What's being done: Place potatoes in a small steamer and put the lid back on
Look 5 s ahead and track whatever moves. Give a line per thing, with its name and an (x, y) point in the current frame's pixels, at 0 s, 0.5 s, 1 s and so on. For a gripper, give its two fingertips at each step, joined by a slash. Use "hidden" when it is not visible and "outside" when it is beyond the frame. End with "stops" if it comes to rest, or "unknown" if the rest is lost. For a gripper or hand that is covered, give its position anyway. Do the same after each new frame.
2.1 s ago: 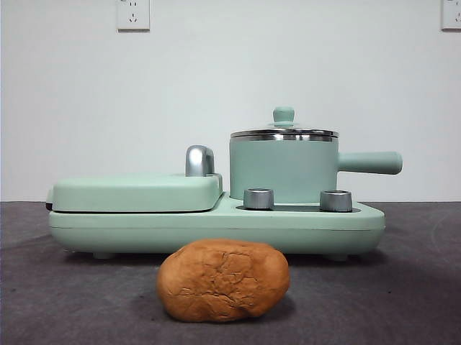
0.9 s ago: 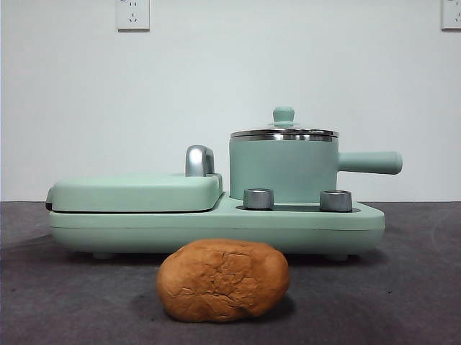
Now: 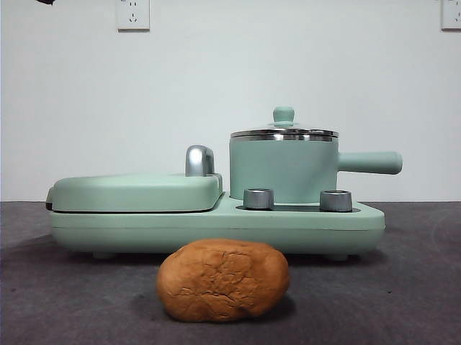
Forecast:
left gripper: outside outside outside (202, 45)/(181, 52) (260, 78)/(239, 85) (292, 94)/(270, 99) (298, 106)/(275, 111) (299, 118)/(274, 121) (299, 118)/(277, 121) (297, 119)/(280, 121) (300, 110)/(283, 113)

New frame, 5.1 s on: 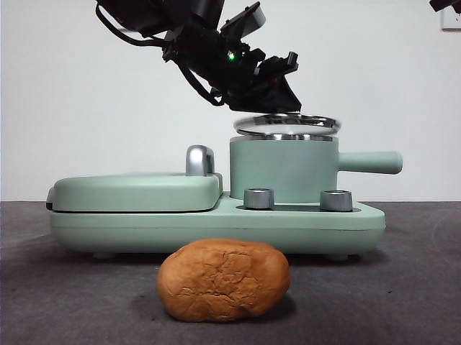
glass lid with green knob: (287, 120) (282, 80) (262, 33) (218, 36) (136, 40) (84, 30) (82, 30) stops
brown potato: (223, 280) (223, 280) (223, 280) (223, 280) (223, 280) (223, 280) (223, 280) (233, 258) (275, 158) (284, 57) (287, 77)
left gripper: (300, 109)/(284, 112) (294, 65)/(278, 69) (273, 11)/(257, 16) (228, 10)/(211, 14) (148, 9)/(130, 14) (103, 2)/(84, 6) (101, 2)/(82, 6) stops
right gripper: (434, 10)/(458, 12) (434, 10)/(458, 12) (434, 10)/(458, 12) (430, 8)/(452, 11) (386, 34)/(403, 42) (312, 105)/(327, 115) (252, 218)/(271, 211) (243, 264)/(276, 249) (286, 152)/(325, 148) (285, 48)/(326, 53) (285, 72)/(318, 73)

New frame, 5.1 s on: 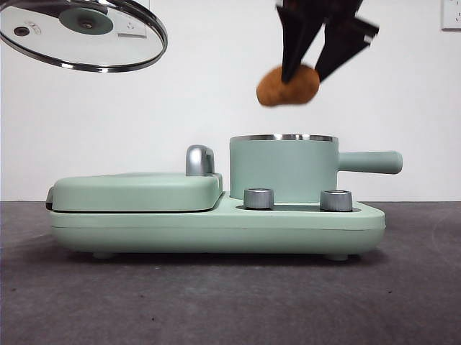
glass lid with green knob: (81, 32) (81, 32) (81, 32) (82, 32) (101, 23) (158, 32) (222, 54) (270, 76) (286, 104) (286, 118) (282, 125)
brown potato: (288, 86) (284, 141) hidden hidden hidden hidden hidden hidden hidden hidden hidden
left gripper: (100, 4)/(81, 9) (100, 4)/(81, 9) (100, 4)/(81, 9) (100, 4)/(82, 8) outside (202, 19)/(184, 24) (236, 33)/(218, 38) (283, 60)/(266, 65) (299, 92)/(281, 95) (299, 107)/(283, 110) (295, 115)/(279, 117)
right gripper: (285, 81)/(317, 81) (279, 140)/(307, 138) (277, 137)/(303, 138) (296, 85)/(328, 91) (349, 44)/(380, 53) outside outside outside outside outside outside

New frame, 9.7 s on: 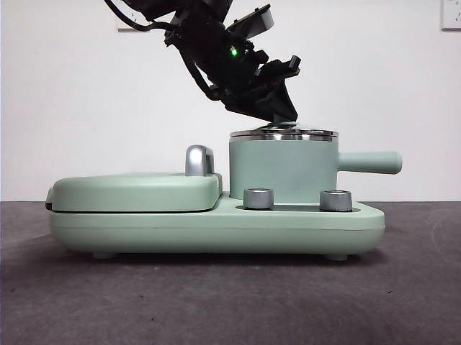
left gripper: (297, 119)/(279, 121) (297, 119)/(279, 121) (290, 102)/(265, 107) (240, 59)/(218, 72) (153, 24)/(133, 42) (72, 13)/(47, 36) (21, 5)/(0, 29) outside outside outside outside

